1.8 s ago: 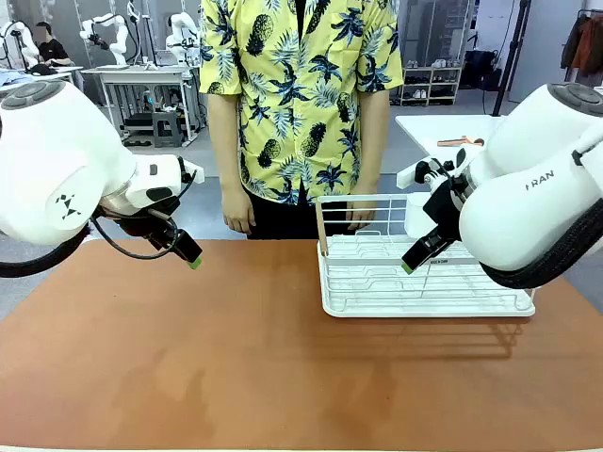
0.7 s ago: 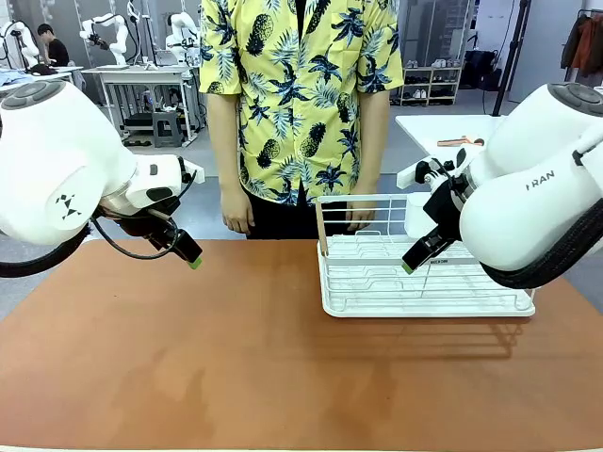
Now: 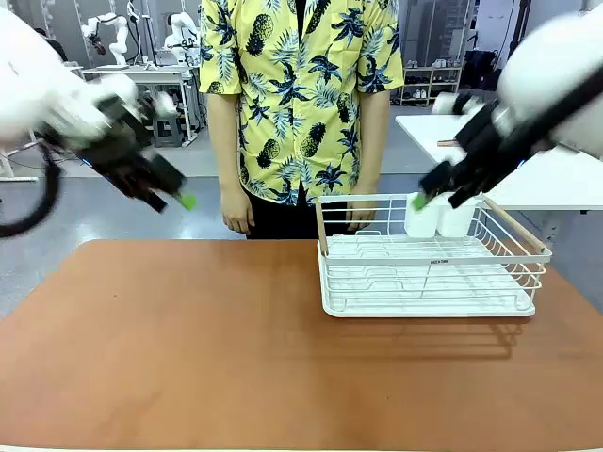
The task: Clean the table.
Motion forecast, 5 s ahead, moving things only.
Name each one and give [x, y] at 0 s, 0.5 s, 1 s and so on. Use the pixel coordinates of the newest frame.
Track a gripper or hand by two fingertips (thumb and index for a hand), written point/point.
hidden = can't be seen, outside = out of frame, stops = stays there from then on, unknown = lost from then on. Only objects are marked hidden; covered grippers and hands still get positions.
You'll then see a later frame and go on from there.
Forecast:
pink-handled lint roller: [463, 142] [463, 142] [463, 142] [463, 142] [463, 142] [463, 142] [463, 142] [463, 142] [465, 137] [395, 143] [325, 149]
hand on the left: [253, 225]/[249, 234] [251, 224]/[247, 233] [250, 224]/[245, 232] [248, 223]/[243, 232] [256, 232]/[250, 239] [291, 231]/[283, 237] [354, 203]/[344, 214] [363, 199]/[351, 209] [362, 191]/[354, 202] [332, 174]/[325, 186] [303, 157]/[295, 170]
hand on the right: [349, 218]/[351, 229] [347, 219]/[349, 229] [344, 219]/[347, 228] [341, 218]/[344, 226] [350, 196]/[354, 203] [386, 172]/[393, 177] [421, 145]/[433, 145] [437, 140]/[453, 140] [445, 139]/[462, 135] [388, 137]/[396, 138] [331, 135]/[330, 141]
robot's left gripper: [190, 207]/[163, 208] [17, 112]/[26, 159] outside outside outside stops
robot's right gripper: [453, 202]/[419, 203] [542, 167]/[530, 125] [599, 202]/[590, 153] outside/[601, 160] outside stops

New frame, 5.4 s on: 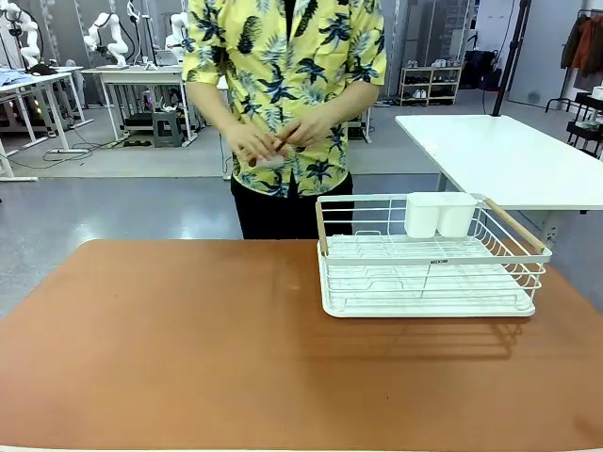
pink-handled lint roller: [269, 153] [253, 161] [173, 163] [166, 162] [166, 163] [164, 168] [160, 166] [158, 167] [155, 168] [153, 169] [151, 171]
hand on the left: [279, 143]/[271, 157] [253, 153]/[248, 168] [170, 153]/[164, 172] [164, 152]/[159, 172] [163, 152]/[158, 172] [160, 157]/[156, 176] [156, 155]/[152, 174] [154, 156]/[150, 176] [152, 158]/[149, 177] [150, 159]/[147, 178] [149, 161]/[145, 180]
hand on the right: [285, 134]/[277, 144] [294, 137]/[290, 155] [392, 197]/[395, 209] [397, 202]/[400, 214] [385, 210]/[388, 221] [360, 216]/[362, 226] stops
robot's left gripper: outside outside outside outside outside [39, 90]/[26, 146] [98, 112]/[78, 162] [118, 132]/[96, 181] [130, 138]/[108, 184] [138, 150]/[123, 180] [135, 160]/[130, 169]

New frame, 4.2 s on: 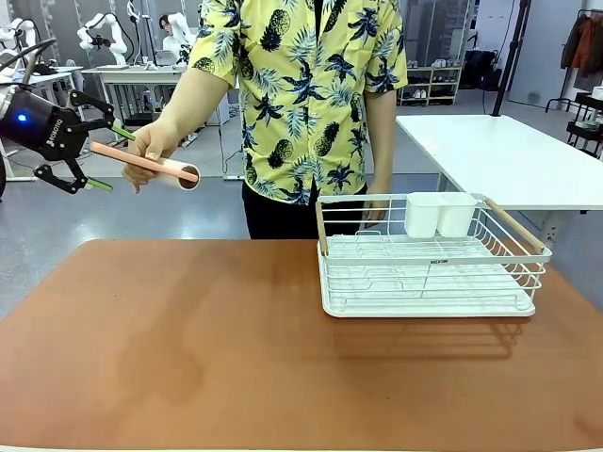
pink-handled lint roller: [154, 169] [152, 170] [150, 171] [149, 172] [148, 172] [148, 172] [148, 172] [148, 172] [148, 172] [148, 172] [150, 180]
white wire dish rack: [430, 258] [430, 258] [430, 258] [430, 258] [430, 258] [430, 258] [430, 258] [430, 258] [430, 258] [421, 227] [385, 179]
hand on the left: [151, 158]/[148, 177] [150, 160]/[146, 179] [149, 162]/[144, 181] [169, 175]/[164, 192] [220, 206]/[217, 218] [251, 221]/[250, 231] [276, 221]/[277, 231] [311, 228]/[306, 252] [324, 237]/[317, 264] [316, 212]/[308, 245] [289, 173]/[281, 205]
hand on the right: [364, 217]/[366, 227] [364, 217]/[366, 227] [364, 217]/[366, 228] [364, 218]/[366, 228] [361, 218]/[364, 229] [376, 218]/[379, 229] [438, 202]/[451, 208] [489, 219]/[503, 241] [492, 234]/[501, 255] [480, 198]/[494, 225] [448, 161]/[464, 186]
robot's left gripper: [133, 142]/[112, 186] [137, 154]/[127, 175] [133, 164]/[132, 165] [134, 159]/[129, 169] [134, 160]/[129, 170] [134, 160]/[129, 170] [134, 160]/[129, 170] [134, 160]/[129, 170] [134, 160]/[129, 170] [134, 160]/[129, 170] [135, 167]/[130, 176]

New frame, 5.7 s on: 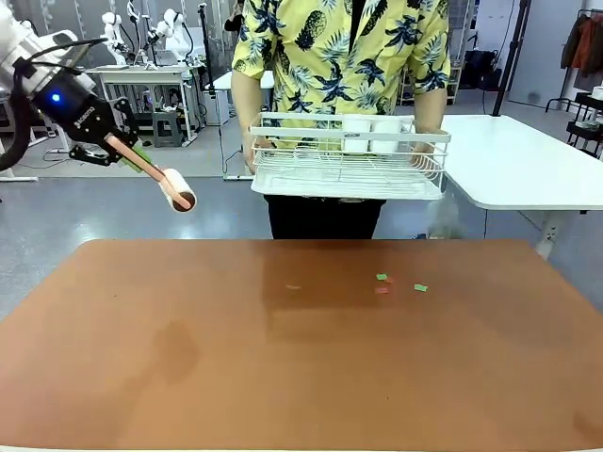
pink-handled lint roller: [158, 176] [180, 193] [194, 202] [226, 202] [271, 221] [307, 240] [309, 256] [311, 259] [318, 259] [354, 260] [407, 263]
white wire dish rack: [350, 157] [320, 157] [293, 153] [289, 149] [299, 152] [306, 155] [306, 157] stops
green paper scrap: [382, 277] [382, 277] [382, 277] [382, 277] [382, 277] [382, 277] [382, 277] [382, 277] [382, 277] [387, 274] [412, 262]
red paper scrap: [382, 290] [382, 290] [382, 290] [382, 290] [382, 290] [382, 290] [382, 290] [382, 290] [382, 290] [388, 288] [419, 275]
small red paper scrap: [389, 281] [389, 281] [389, 281] [389, 281] [389, 281] [389, 281] [389, 281] [389, 281] [389, 281] [392, 278] [408, 266]
hand on the left: [270, 147]/[259, 173] [246, 145]/[239, 168] [227, 143]/[220, 164] [227, 141]/[220, 162] [233, 142]/[227, 165] [238, 143]/[233, 167] stops
hand on the right: [415, 153]/[423, 172] [383, 153]/[392, 171] [356, 148]/[365, 165] [351, 142]/[358, 160] [361, 144]/[369, 163] [369, 147]/[376, 165] [366, 149]/[373, 168] stops
robot's left gripper: [149, 162]/[142, 169] [181, 182]/[172, 186] [181, 182]/[173, 186] [216, 188]/[208, 192] [294, 205]/[286, 209] [304, 223]/[296, 226] [306, 241]/[298, 244] [307, 244]/[299, 247] [309, 244]/[301, 247] [351, 244]/[344, 248] [400, 248]/[392, 252]

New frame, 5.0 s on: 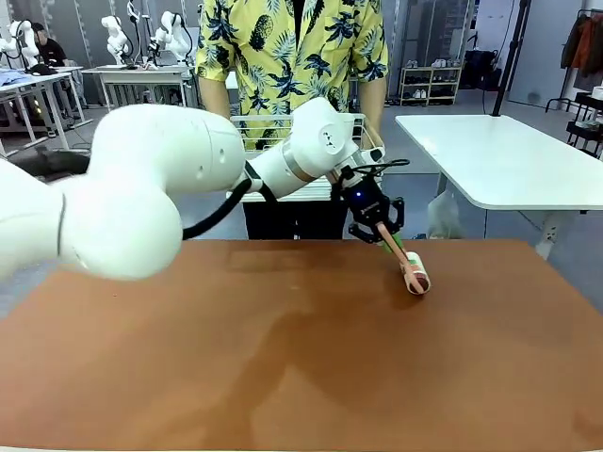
pink-handled lint roller: [407, 263] [420, 266] [402, 250] [352, 209] [273, 161] [182, 206] [114, 272] [108, 281] stops
green paper scrap: hidden hidden hidden [368, 222] [287, 174] [201, 220] [138, 282] [130, 289] stops
hand on the right: [362, 151]/[369, 169] [362, 151]/[369, 170] [362, 152]/[369, 170] [363, 152]/[369, 170] [363, 152]/[369, 170] [363, 151]/[369, 170] [363, 150]/[370, 169] [364, 150]/[371, 169] [367, 150]/[374, 169] [373, 150]/[381, 170] [380, 156]/[387, 178]
robot's left gripper: [400, 248]/[392, 252] [418, 253]/[410, 257] [417, 245]/[409, 249] [362, 196]/[352, 199] [277, 145]/[268, 145] [196, 165]/[185, 165] [106, 261]/[92, 261] stops

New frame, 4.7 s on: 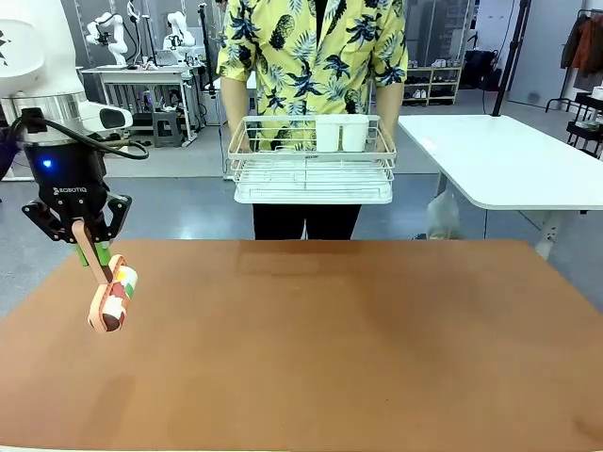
pink-handled lint roller: [107, 282] [107, 282] [107, 282] [107, 282] [107, 282] [107, 282] [107, 282] [108, 282] [118, 265] [123, 245] [122, 252]
white wire dish rack: [313, 161] [306, 173] [294, 220] [289, 250] [290, 260] stops
green paper scrap: [129, 291] [129, 291] [129, 291] [129, 291] [129, 291] [129, 291] [129, 291] [130, 290] [137, 270] hidden hidden
hand on the left: [248, 148]/[241, 170] [241, 157]/[233, 182] [217, 201]/[207, 229] [203, 229]/[194, 257] [201, 235]/[190, 263] [202, 221]/[192, 239] [250, 207]/[245, 216] [264, 204]/[260, 213] [256, 204]/[253, 214] [246, 207]/[244, 218] [250, 211]/[248, 222]
hand on the right: [377, 151]/[384, 171] [382, 160]/[389, 182] [376, 200]/[385, 227] [380, 227]/[390, 256] [388, 235]/[397, 262] [397, 221]/[406, 232] [392, 208]/[397, 216] [382, 206]/[386, 215] [384, 207]/[387, 216] [334, 204]/[338, 216] [355, 206]/[358, 218]
robot's left gripper: [104, 262]/[90, 263] [104, 262]/[90, 263] [104, 262]/[90, 263] [104, 262]/[90, 263] [104, 262]/[90, 263] [104, 262]/[90, 263] [104, 262]/[90, 263] [104, 262]/[90, 263] [114, 250]/[100, 252] [122, 227]/[114, 234] [120, 237]/[116, 244]

